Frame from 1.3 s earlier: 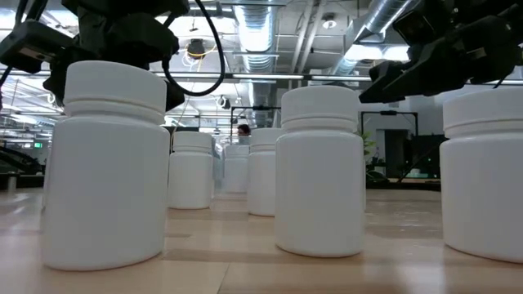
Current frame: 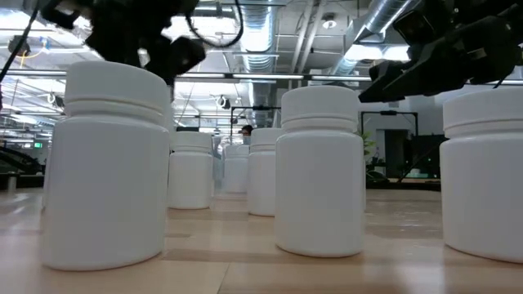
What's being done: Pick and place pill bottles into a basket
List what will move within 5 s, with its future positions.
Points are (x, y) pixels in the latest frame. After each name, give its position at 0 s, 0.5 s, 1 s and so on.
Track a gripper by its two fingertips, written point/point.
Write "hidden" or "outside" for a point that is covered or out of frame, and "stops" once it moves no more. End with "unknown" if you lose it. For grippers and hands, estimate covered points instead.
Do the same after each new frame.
white pill bottle: (158, 111) (186, 119) (214, 127) (237, 135) (237, 145) (238, 154) hidden hidden hidden hidden hidden
robot's left gripper: (169, 100)/(147, 94) (217, 62)/(205, 58) (233, 93)/(225, 90) (242, 120)/(234, 118) (244, 119)/(236, 116) (241, 145)/(233, 143) (239, 151)/(230, 148) (237, 152)/(226, 148) (236, 140)/(226, 137) (232, 78)/(222, 66) (187, 20)/outside

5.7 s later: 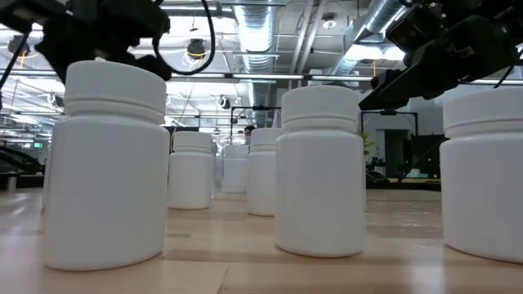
robot's left gripper: (117, 120)/(85, 111) (105, 120)/(64, 112) (101, 118)/(58, 110) (101, 118)/(58, 110) (102, 118)/(58, 111) (95, 132)/(46, 124) (99, 131)/(50, 124) (102, 131)/(47, 124) (112, 131)/(48, 123) (102, 148)/(33, 140) (105, 146)/(37, 139)
robot's right gripper: (379, 99)/(360, 108) (379, 98)/(360, 107) (396, 92)/(368, 101) (419, 72)/(380, 83) stops

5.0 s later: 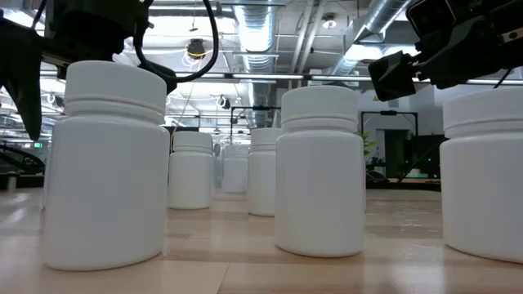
white pill bottle: (69, 170) (69, 170) (69, 170) hidden (150, 91) (185, 87) (221, 102) (246, 113) (265, 117) (266, 128) (265, 133)
robot's left gripper: (105, 146)/(37, 139) (99, 146)/(45, 140) (97, 146)/(55, 141) (102, 132)/(64, 126) (138, 92)/(108, 85) (196, 70)/(178, 65) (224, 93)/(212, 92) (252, 89)/(241, 89) (264, 112)/(254, 112) (267, 116)/(257, 115) (266, 116)/(256, 115)

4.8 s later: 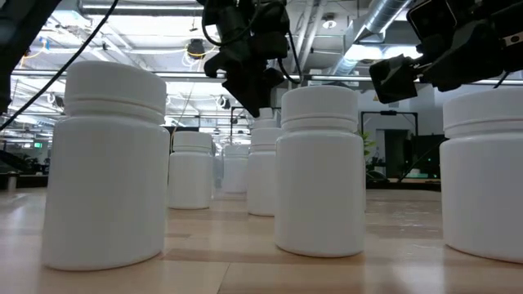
white pill bottle: (265, 130) (265, 139) (266, 146) hidden hidden hidden hidden hidden hidden hidden hidden
robot's left gripper: (266, 116)/(256, 115) (266, 116)/(257, 114) (266, 140)/(255, 138) (263, 152)/(252, 150) (264, 152)/(250, 150) (256, 149)/(240, 145) (262, 89)/(247, 83) outside outside outside outside
robot's right gripper: (422, 78)/(383, 90) (422, 78)/(383, 90) (424, 80)/(385, 92) (424, 81)/(385, 93) (424, 81)/(385, 93) (424, 81)/(385, 94) (424, 81)/(385, 94) (421, 76)/(382, 88) (411, 80)/(377, 92) (393, 89)/(368, 102) (432, 71)/(390, 85)

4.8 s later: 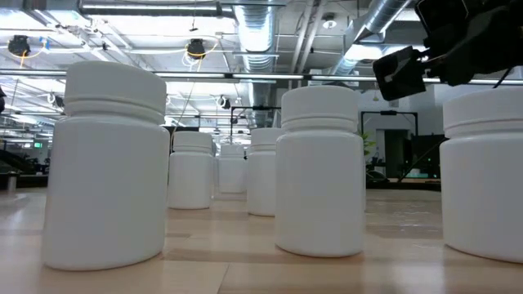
robot's left gripper: outside (125, 14)/outside (115, 75)/(76, 54) (100, 117)/(50, 95) (115, 111)/(55, 91) (122, 107)/(64, 85) (156, 63)/(108, 33) (143, 94)/(85, 71) (124, 129)/(53, 113) (119, 141)/(46, 129) (114, 153)/(38, 142)
robot's right gripper: (440, 66)/(395, 82) (431, 73)/(389, 87) (431, 73)/(389, 88) (432, 74)/(390, 89) (439, 77)/(396, 92) (418, 86)/(383, 98) (409, 90)/(377, 100) stops

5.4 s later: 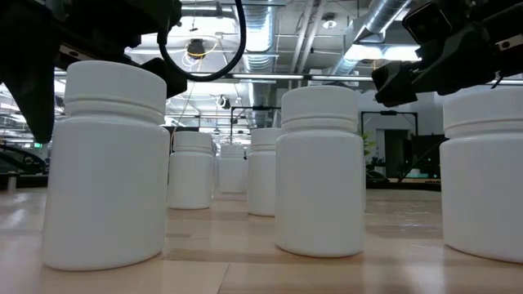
white pill bottle: hidden hidden hidden hidden (220, 42) (259, 48) (263, 65) (259, 83) (252, 102) (245, 121) (247, 124)
robot's left gripper: (111, 152)/(47, 143) (104, 150)/(57, 144) (104, 144)/(59, 136) (135, 91)/(98, 83) (233, 21)/(218, 17) (258, 43)/(251, 41) (260, 53)/(256, 52) (255, 88)/(252, 87) (250, 115)/(245, 113) (243, 119)/(237, 115) (246, 117)/(240, 112)
robot's right gripper: (411, 89)/(378, 99) (410, 89)/(378, 99) (410, 89)/(378, 99) (410, 88)/(377, 98) (408, 85)/(376, 96) (408, 84)/(376, 96) (407, 83)/(376, 97) (406, 93)/(375, 105) (384, 136)/(357, 143) (386, 131)/(356, 140) (386, 131)/(357, 140)

